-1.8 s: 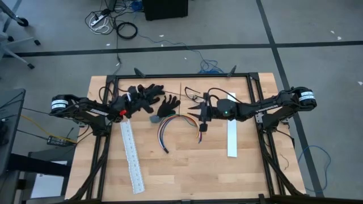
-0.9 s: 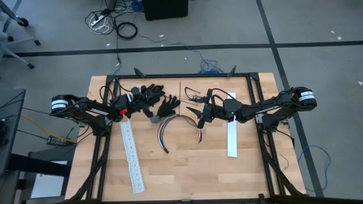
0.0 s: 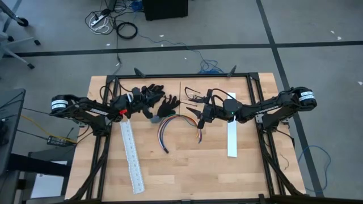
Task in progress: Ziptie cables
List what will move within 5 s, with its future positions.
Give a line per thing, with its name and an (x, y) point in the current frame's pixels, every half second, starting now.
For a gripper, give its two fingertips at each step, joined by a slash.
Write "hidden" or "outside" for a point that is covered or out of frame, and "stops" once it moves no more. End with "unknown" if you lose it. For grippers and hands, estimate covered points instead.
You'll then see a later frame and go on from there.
black zip tie: (181, 103) (181, 103) (183, 111) (181, 115) (180, 120) (178, 124) (179, 127) (180, 128) (180, 128) (181, 127) (181, 125)
robot's left gripper: (163, 95)/(163, 95) (163, 95)/(163, 95) (162, 99)/(162, 99) (153, 98)/(153, 98) (156, 103)/(156, 103) (158, 101)/(158, 101) (158, 102)/(158, 102) (160, 104)/(160, 104) (164, 106)/(164, 106) (169, 108)/(169, 108) (171, 103)/(171, 103)
robot's right gripper: (186, 107)/(188, 100) (186, 108)/(188, 100) (185, 106)/(187, 99) (180, 108)/(181, 102) (179, 112)/(178, 108) (174, 117)/(173, 114) (175, 125)/(174, 122) (174, 130)/(173, 127) stops

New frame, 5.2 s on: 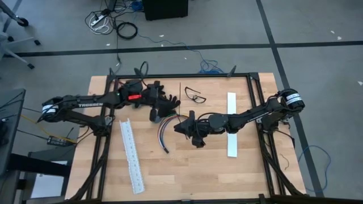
black zip tie: (181, 124) (183, 122) (183, 122) (183, 127) (183, 131) (182, 134) (180, 135) (179, 134) (179, 126) (176, 124) (175, 125)
robot's left gripper: (173, 103)/(173, 103) (179, 102)/(179, 102) (180, 104)/(180, 104) (179, 107)/(179, 107) (178, 109)/(178, 109) (173, 113)/(173, 113) (173, 116)/(173, 116) (173, 117)/(173, 117) (178, 119)/(178, 119) (175, 113)/(175, 113) (177, 114)/(177, 114)
robot's right gripper: (174, 130)/(174, 127) (174, 130)/(174, 128) (174, 129)/(174, 126) (175, 127)/(175, 124) (177, 129)/(176, 127) (179, 144)/(178, 142) (179, 145)/(178, 143) (177, 142)/(177, 141) (174, 133)/(174, 133) (175, 134)/(175, 133) (172, 137)/(172, 137)

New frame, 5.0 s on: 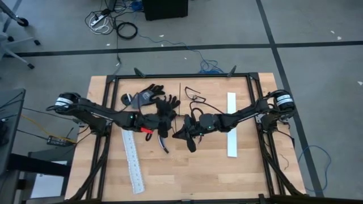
robot's left gripper: (177, 114)/(177, 114) (174, 114)/(174, 114) (174, 112)/(174, 112) (174, 111)/(174, 111) (173, 108)/(173, 108) stops

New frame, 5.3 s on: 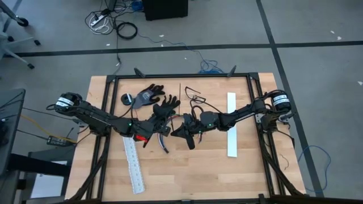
robot's left gripper: (172, 106)/(172, 106) (172, 107)/(172, 107) (172, 108)/(172, 108) (172, 110)/(172, 110) (173, 112)/(173, 112) (173, 112)/(173, 112) (173, 114)/(173, 114) (174, 114)/(174, 114) (176, 115)/(176, 115) (175, 113)/(175, 113) (164, 107)/(164, 107)

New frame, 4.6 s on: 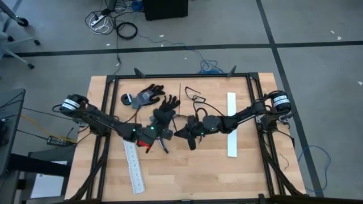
black zip tie: (174, 125) (171, 126) (170, 125) (170, 125) (170, 126) (172, 130) (174, 133) stops
robot's left gripper: (173, 111)/(173, 111) (163, 108)/(163, 108) (161, 109)/(161, 109) (161, 107)/(161, 107) (163, 107)/(163, 107) (174, 118)/(174, 118) (179, 121)/(179, 121) stops

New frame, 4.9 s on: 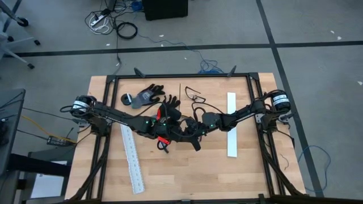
black zip tie: (174, 133) (174, 133) (175, 133) (177, 133) (179, 134) stops
robot's left gripper: (181, 122)/(181, 122) (181, 122)/(181, 122) (182, 119)/(182, 119) (183, 121)/(183, 121) (182, 119)/(182, 119) (185, 124)/(185, 124) (184, 127)/(184, 127) (183, 125)/(183, 125) (184, 129)/(184, 129) stops

